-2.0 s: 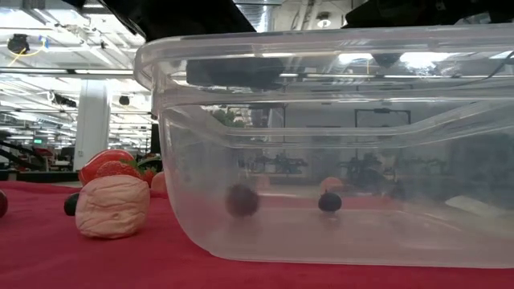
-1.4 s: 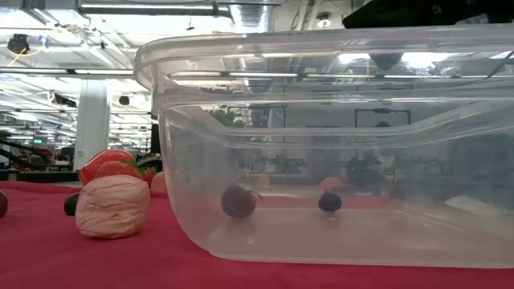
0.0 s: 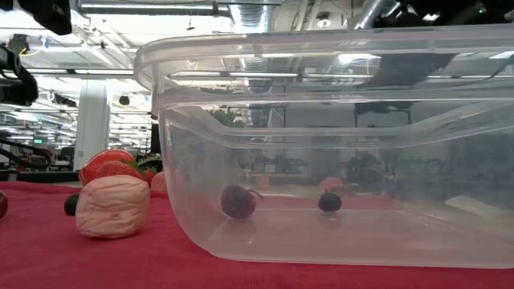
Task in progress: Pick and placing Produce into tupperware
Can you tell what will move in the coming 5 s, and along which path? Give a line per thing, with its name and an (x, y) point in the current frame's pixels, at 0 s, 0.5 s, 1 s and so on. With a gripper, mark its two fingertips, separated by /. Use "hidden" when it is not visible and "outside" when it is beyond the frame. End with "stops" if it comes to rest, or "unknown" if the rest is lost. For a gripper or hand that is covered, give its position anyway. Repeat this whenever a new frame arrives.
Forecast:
red cherry: hidden hidden hidden hidden hidden hidden (345, 173) (331, 80) (328, 31) (327, 114) (326, 197)
robot's right gripper: (360, 108)/(359, 114) (377, 156)/(376, 161) (378, 190)/(376, 193) (376, 199)/(375, 201) (376, 207)/(375, 209) (371, 199)/(371, 199) (342, 161)/(342, 161) (338, 92)/(338, 92) (371, 63)/(371, 63) (367, 119)/(366, 120) (359, 117)/(355, 124)

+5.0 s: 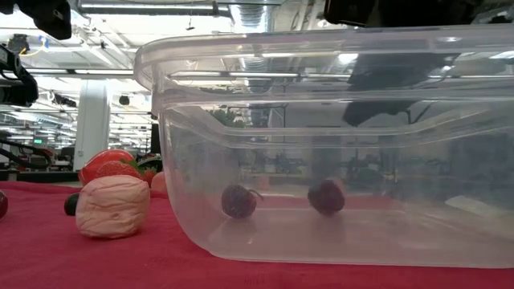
red cherry: (326, 197) (318, 201) (309, 202) stops
robot's right gripper: (359, 117)/(355, 124) (320, 58)/(317, 66) (334, 127)/(335, 128) (346, 142)/(346, 144) (355, 171)/(355, 173) (351, 182)/(351, 183) (351, 204)/(351, 205) (351, 204)/(351, 204) (345, 192)/(345, 192) (357, 192)/(356, 192) (355, 193)/(354, 193)

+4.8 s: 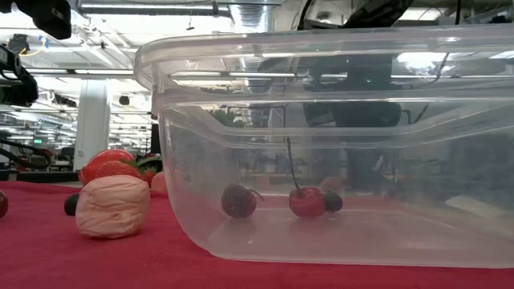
red cherry: hidden hidden hidden hidden (330, 164) (316, 95) (302, 47) (294, 36) (294, 168) (230, 203) (232, 203)
clear plastic container: (341, 146) (341, 146) (341, 146) (341, 146) (341, 146) (341, 146) (341, 146) (341, 146) (341, 146) (331, 144) (331, 144)
robot's right gripper: (358, 194)/(357, 193) (358, 196)/(357, 197) (363, 204)/(362, 204) (363, 205)/(363, 205) (337, 166)/(337, 166) (329, 103)/(329, 103) (360, 34)/(360, 35) (361, 83)/(360, 85) (371, 92)/(367, 99) (366, 67)/(356, 86) outside

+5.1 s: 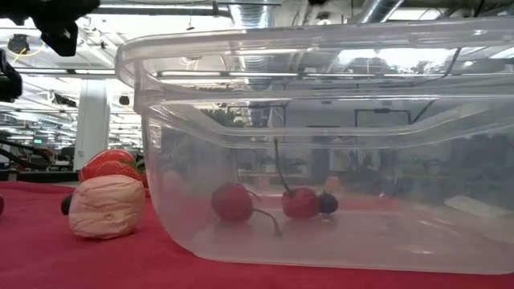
strawberry: (119, 176) (119, 176) (119, 176) (119, 176) (119, 176) (119, 176) (119, 176) (119, 176) (120, 176) (131, 173) (172, 144)
robot's left gripper: (99, 0)/outside (106, 6)/outside outside (133, 67)/(128, 50) (146, 94)/(144, 77) (163, 129)/(164, 118) (148, 158)/(151, 149) (150, 166)/(152, 158) (152, 166)/(152, 164) (159, 159)/(159, 159) (191, 103)/(191, 103)
robot's right gripper: outside outside outside outside outside/(397, 3) outside outside stops

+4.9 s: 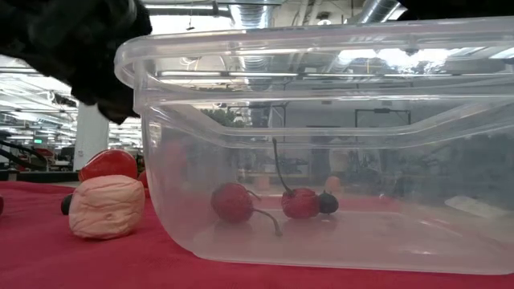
strawberry: (167, 157) (191, 90) (214, 30) (255, 15) (339, 71) (341, 78) (344, 87) (357, 128) (377, 188) (403, 193) (403, 193)
robot's left gripper: (185, 118)/(185, 118) (209, 34)/(209, 34) outside outside outside (362, 6)/(362, 6) (363, 8)/(363, 8) (365, 13)/(365, 13) (364, 18)/outside outside outside

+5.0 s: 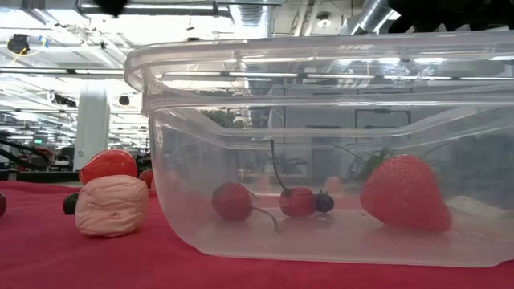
robot's right gripper: outside/(395, 2) outside/(394, 2) (386, 8)/(380, 15) (389, 24)/(383, 31) (390, 27)/(384, 34) (391, 29)/(385, 36) stops

